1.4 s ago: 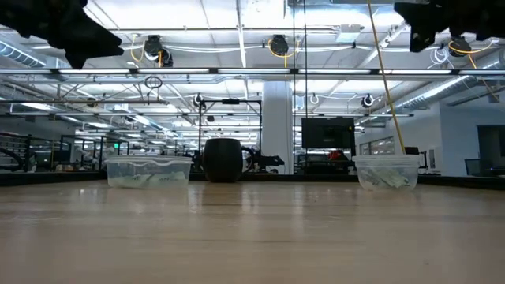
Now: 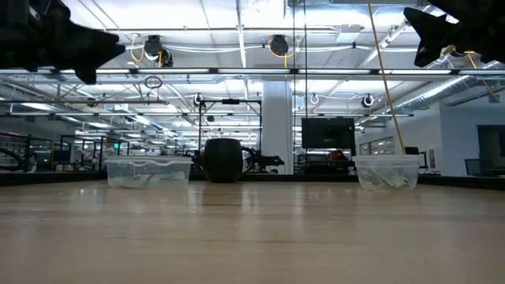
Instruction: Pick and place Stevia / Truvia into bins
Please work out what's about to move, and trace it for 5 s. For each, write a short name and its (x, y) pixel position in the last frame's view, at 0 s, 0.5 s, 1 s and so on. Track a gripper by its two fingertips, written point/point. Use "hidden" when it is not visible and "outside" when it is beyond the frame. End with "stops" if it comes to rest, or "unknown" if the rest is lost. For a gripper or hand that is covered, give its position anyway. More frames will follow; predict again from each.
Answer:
robot's left gripper: (124, 45)/(117, 37) (126, 66)/(120, 59) stops
robot's right gripper: (420, 10)/(405, 23) (417, 24)/(403, 36) (416, 36)/(402, 48) stops

